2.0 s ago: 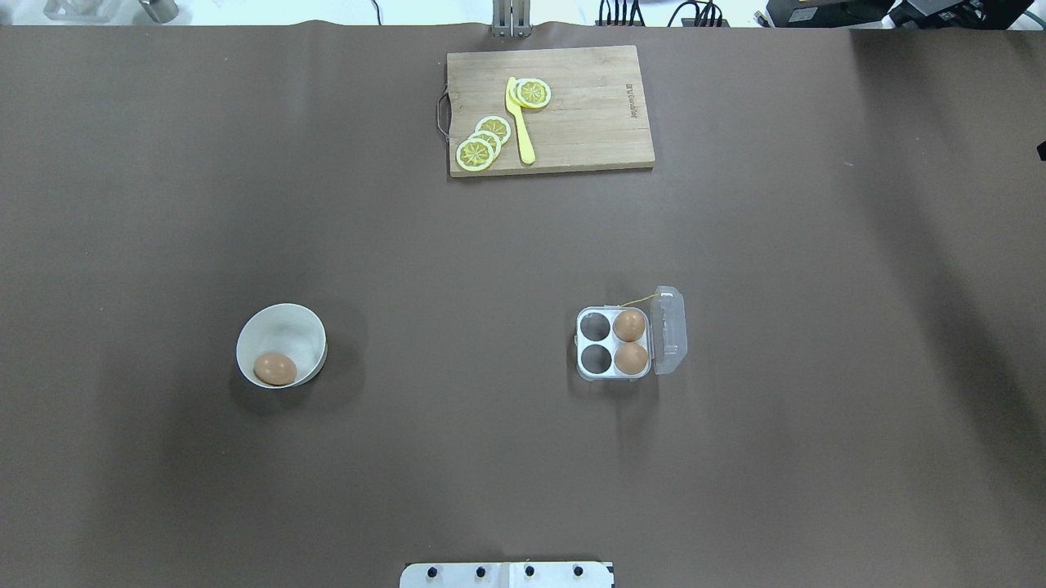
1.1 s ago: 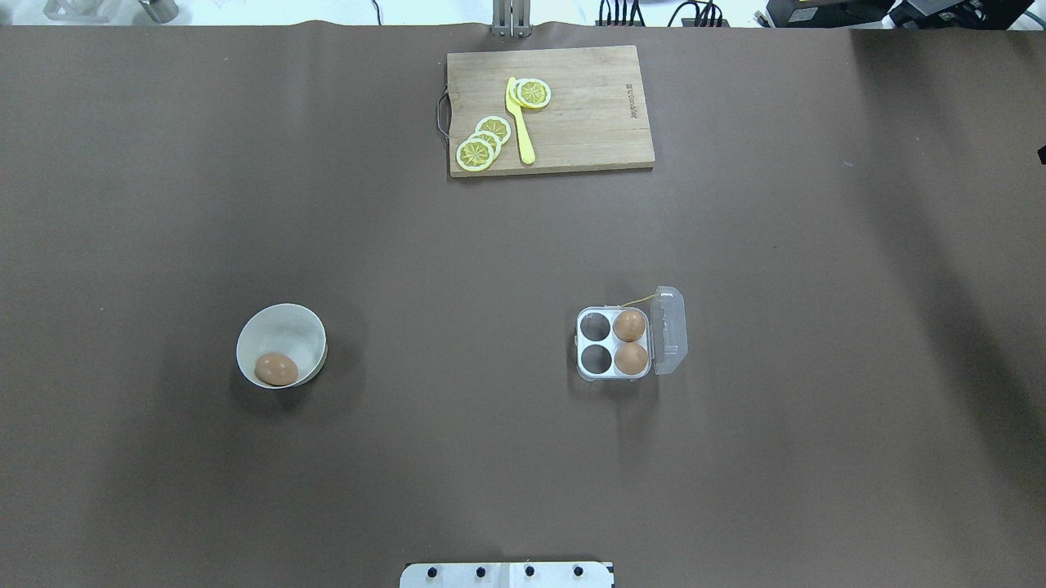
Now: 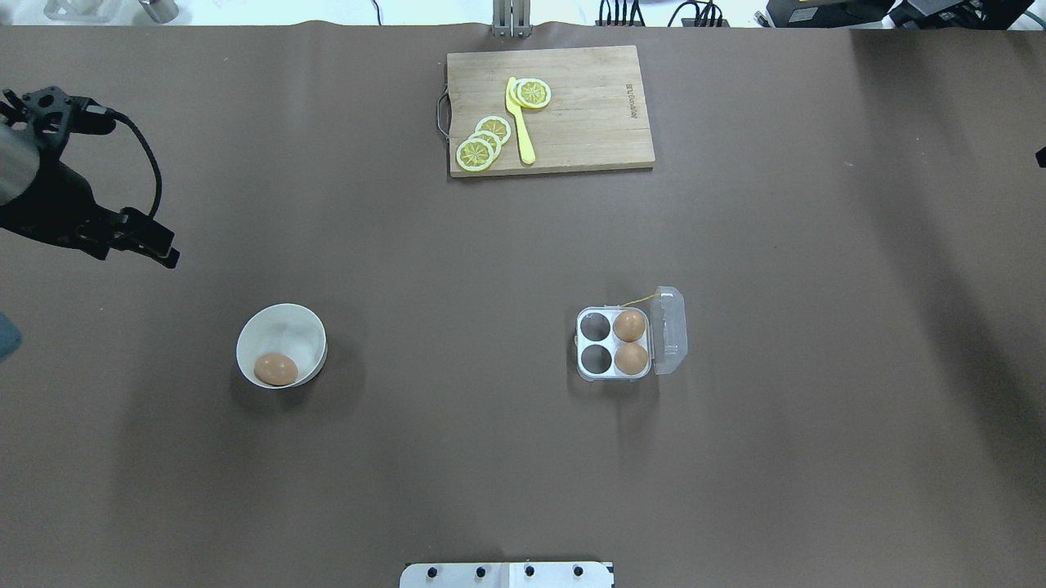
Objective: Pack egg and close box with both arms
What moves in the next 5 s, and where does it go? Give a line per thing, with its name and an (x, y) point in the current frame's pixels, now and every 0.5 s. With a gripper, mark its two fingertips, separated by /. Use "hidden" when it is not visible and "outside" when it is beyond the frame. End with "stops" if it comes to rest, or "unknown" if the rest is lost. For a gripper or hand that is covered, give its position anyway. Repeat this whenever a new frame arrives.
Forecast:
robot's left gripper: (106, 251)/(171, 260) (188, 287)/(253, 288) (223, 317)/(285, 317) (233, 330)/(293, 333) (242, 341)/(296, 346) (245, 339)/(297, 345) (248, 343)/(300, 350) (255, 356)/(306, 364) stops

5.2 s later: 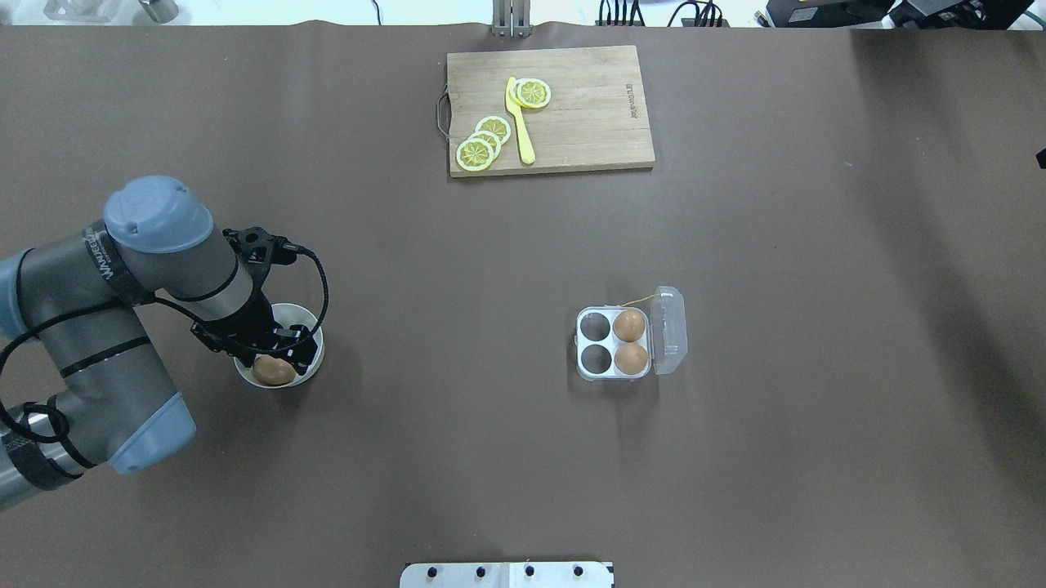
brown egg: (273, 369) (274, 377) (273, 378) (272, 379) (270, 379) (279, 361) (295, 325) (311, 289) (374, 250) (439, 238) (505, 236)
robot's left gripper: (253, 361)/(302, 369) (255, 368)/(304, 376) (256, 370)/(301, 378) (254, 370)/(299, 379) (255, 369)/(297, 378) (258, 362)/(297, 370) (259, 334)/(299, 342) (293, 283)/(334, 288) (363, 242)/(403, 238) (424, 226)/(464, 215) (487, 235)/(527, 221)

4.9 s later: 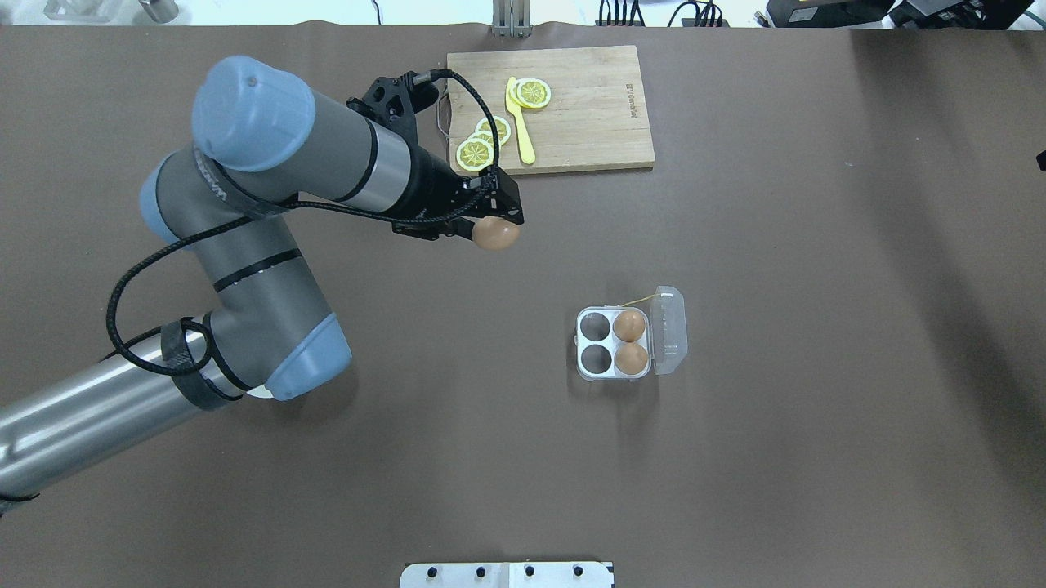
brown egg: (495, 232) (548, 250) (572, 261) (582, 268) (590, 275) (595, 288) (601, 301) (601, 312) (597, 322) stops
robot's left gripper: (478, 233)/(518, 219) (533, 252)/(572, 234) (554, 262)/(591, 242) (563, 266)/(600, 247) (567, 274)/(604, 255) (570, 279)/(608, 261) (580, 299)/(618, 282) (585, 306)/(623, 290) (575, 310)/(630, 286) (562, 294)/(620, 273) (482, 244)/(537, 219)
robot's right gripper: outside outside outside outside outside outside outside outside outside outside (993, 129)/outside

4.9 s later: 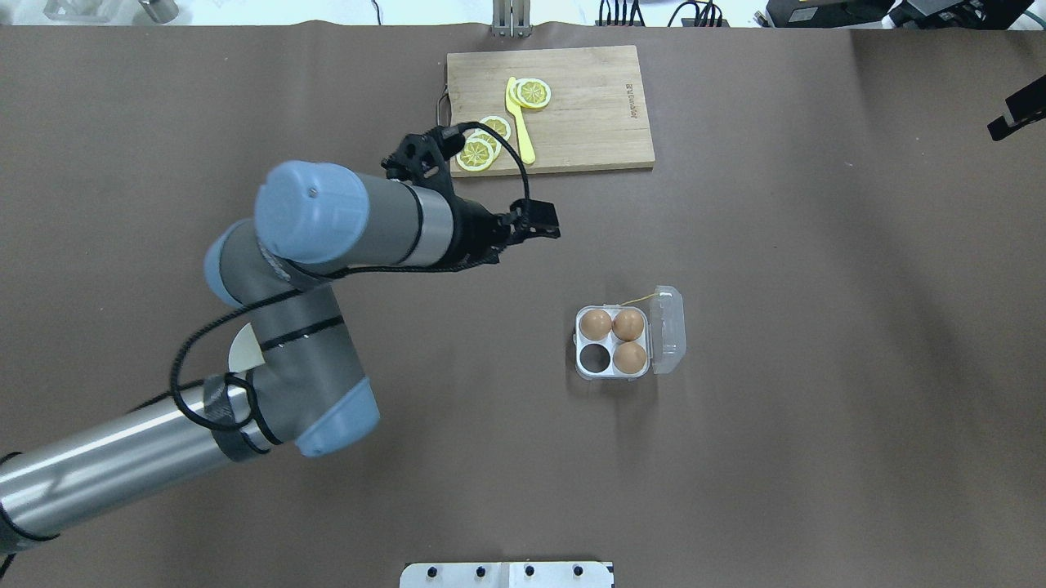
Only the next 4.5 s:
robot's left gripper: (499, 253)/(554, 230) (344, 165)/(398, 141) (165, 114)/(217, 105) (83, 104)/(135, 106) (75, 105)/(126, 108) (74, 105)/(125, 108) (53, 109)/(104, 115) (7, 105)/(59, 112) outside outside
robot's right gripper: (1003, 127)/outside (906, 178)/(956, 159) (818, 258)/(847, 237) (747, 313)/(769, 290) (700, 342)/(720, 318) (666, 343)/(686, 319) (644, 345)/(666, 319) (666, 292)/(705, 253) (784, 197)/(833, 166) (919, 124)/(980, 98)

